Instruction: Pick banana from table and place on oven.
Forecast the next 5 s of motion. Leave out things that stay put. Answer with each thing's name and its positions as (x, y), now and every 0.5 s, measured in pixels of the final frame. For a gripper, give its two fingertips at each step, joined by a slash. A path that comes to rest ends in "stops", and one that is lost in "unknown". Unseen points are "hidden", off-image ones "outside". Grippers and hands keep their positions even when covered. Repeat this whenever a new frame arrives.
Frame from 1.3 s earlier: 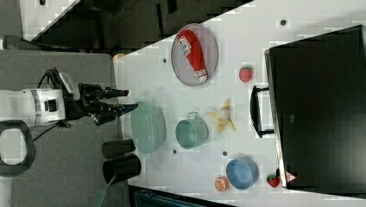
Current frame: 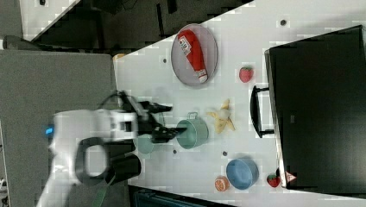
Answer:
peeled yellow plush banana: (222, 117) (223, 117) (223, 118) (212, 120) (195, 123) (177, 126) (179, 128) (218, 124) (256, 122) (283, 129) (310, 136)
black two-finger robot gripper: (172, 108)/(186, 129) (193, 110)/(206, 129) (214, 112)/(226, 129) (211, 115)/(222, 129) (192, 117)/(203, 128) (172, 119)/(183, 127) (174, 120)/(186, 129) (216, 117)/(227, 126) (252, 113)/(262, 124) (252, 111)/(267, 127) (253, 108)/(271, 130)

